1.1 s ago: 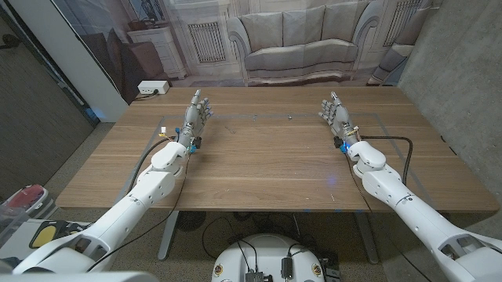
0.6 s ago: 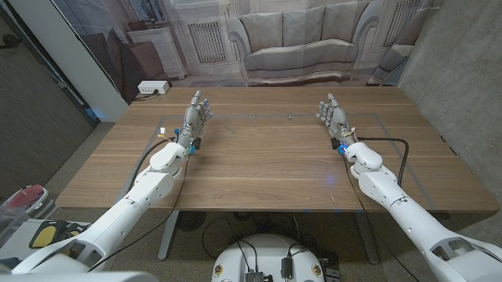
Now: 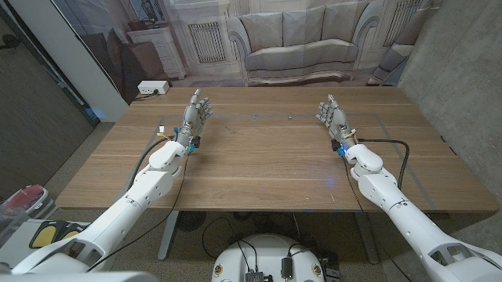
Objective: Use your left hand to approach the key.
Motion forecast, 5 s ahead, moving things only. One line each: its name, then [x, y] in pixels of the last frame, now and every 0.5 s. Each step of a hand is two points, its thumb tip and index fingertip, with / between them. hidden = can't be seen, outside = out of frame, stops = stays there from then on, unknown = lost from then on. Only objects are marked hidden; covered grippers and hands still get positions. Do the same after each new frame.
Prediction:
left robot hand: [199, 89]/[207, 99] [200, 89]/[207, 97] [202, 89]/[208, 96] [203, 87]/[207, 93] [205, 85]/[207, 91] [208, 83]/[207, 88] [214, 83]/[209, 85] [217, 84]/[211, 84] [220, 86]/[211, 83] [224, 87]/[213, 83] [229, 89]/[216, 83]
right robot hand: [329, 95]/[321, 103] [334, 93]/[324, 102] [340, 92]/[329, 99] [343, 91]/[332, 99] [346, 91]/[335, 98] [349, 92]/[337, 99] [352, 91]/[339, 98] [353, 91]/[340, 98] stops

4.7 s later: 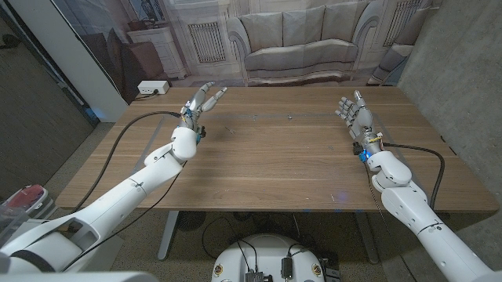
left robot hand: [226, 88]/[214, 82] [232, 91]/[218, 83] [235, 94]/[220, 85] [238, 97]/[224, 87] [241, 101]/[227, 90] [243, 105]/[231, 94] [244, 110]/[233, 99] [245, 113]/[233, 102] [245, 116]/[235, 105] [245, 121]/[236, 110] [245, 124]/[236, 113]

